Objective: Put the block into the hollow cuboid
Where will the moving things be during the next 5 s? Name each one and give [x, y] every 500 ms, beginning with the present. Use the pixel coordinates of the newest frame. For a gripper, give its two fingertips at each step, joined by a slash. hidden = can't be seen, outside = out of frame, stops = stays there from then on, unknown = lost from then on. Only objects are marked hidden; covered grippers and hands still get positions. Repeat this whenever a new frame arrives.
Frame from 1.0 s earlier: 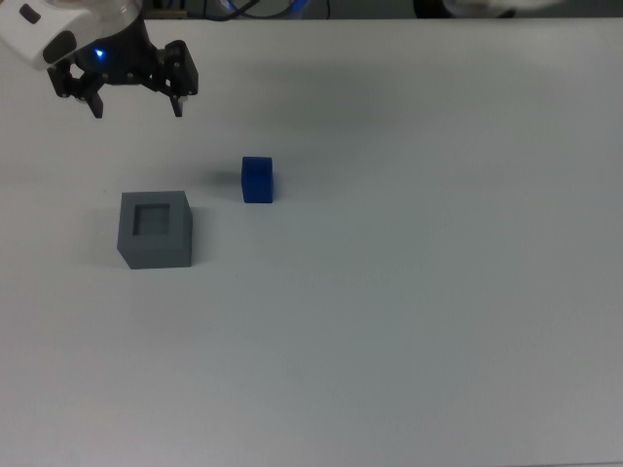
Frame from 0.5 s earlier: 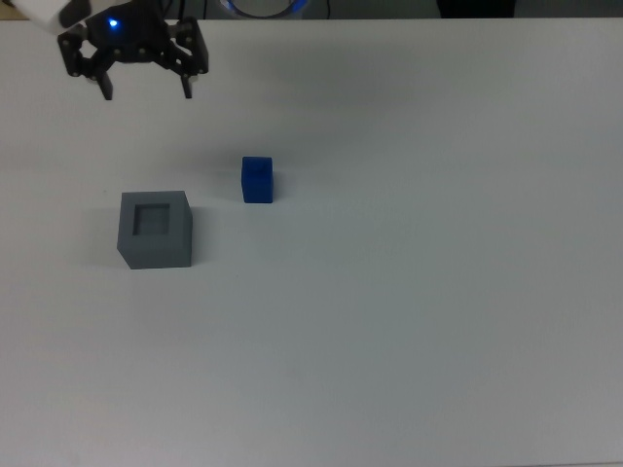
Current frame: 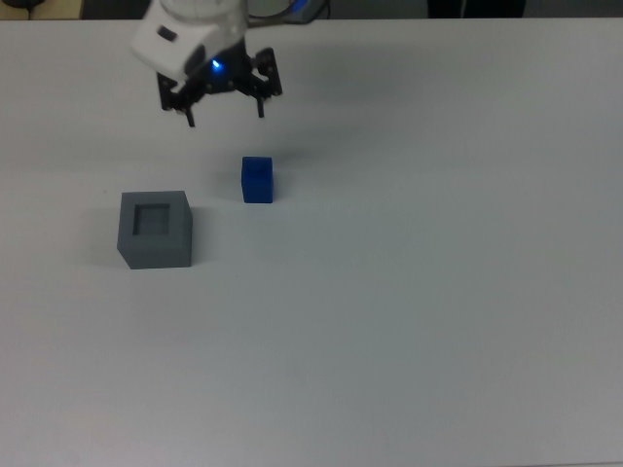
blue block: [257, 180] [257, 180] [257, 180] [256, 182] [239, 192] [181, 195] [140, 196] [132, 201] [140, 203] [146, 205] [148, 208]
gripper: [196, 122]/[259, 113] [222, 151]/[279, 141] [231, 167]/[283, 160] [243, 173]/[273, 169] [232, 182]/[264, 179] [160, 184]/[196, 185] [119, 182]/[154, 183] [117, 189]/[152, 189] [126, 191]/[160, 191] [131, 191]/[165, 191] [122, 190]/[173, 189]

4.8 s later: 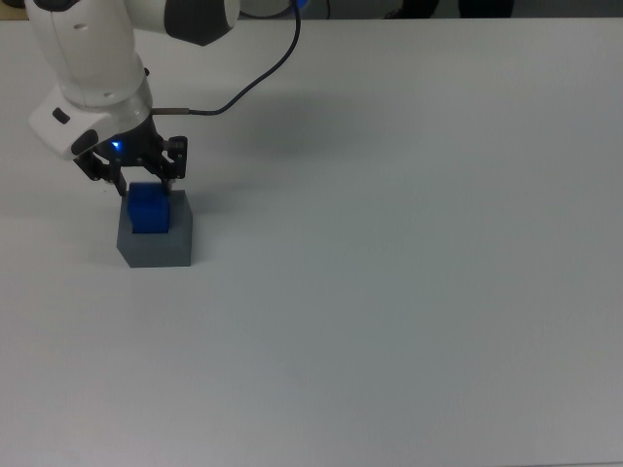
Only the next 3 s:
gripper: [128, 192]/[168, 191] [115, 189]/[179, 187] [115, 128]/[185, 125] [140, 115]/[212, 111] [152, 122]/[222, 118] [147, 121]/[217, 117] [140, 117]/[211, 114]

